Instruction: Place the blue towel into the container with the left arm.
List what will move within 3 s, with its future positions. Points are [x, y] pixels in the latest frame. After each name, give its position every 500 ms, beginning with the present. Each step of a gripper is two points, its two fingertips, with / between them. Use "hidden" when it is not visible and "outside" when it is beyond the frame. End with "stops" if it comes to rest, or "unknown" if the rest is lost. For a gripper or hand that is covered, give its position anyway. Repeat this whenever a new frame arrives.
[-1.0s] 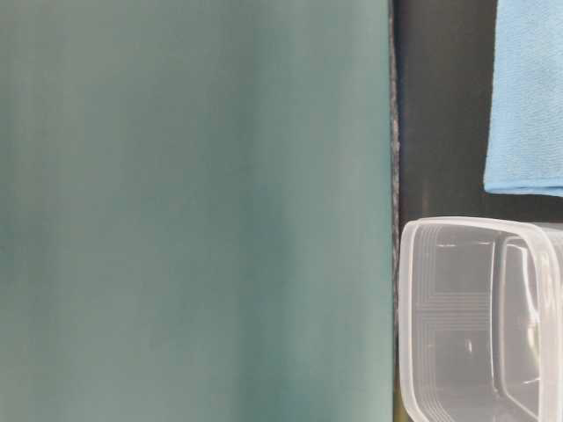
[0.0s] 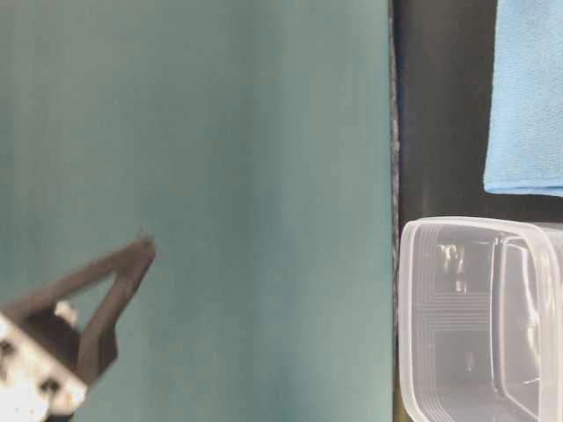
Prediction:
folded blue towel: [529, 98] [529, 98] [529, 98] [529, 98] [536, 95] [398, 78] [142, 216]
robot gripper: [153, 243]/[144, 234] [248, 154]/[236, 167] [356, 93]/[345, 116] [485, 78]/[480, 92] [561, 70]/[561, 74] [360, 44]/[357, 48] [113, 216]/[109, 219]

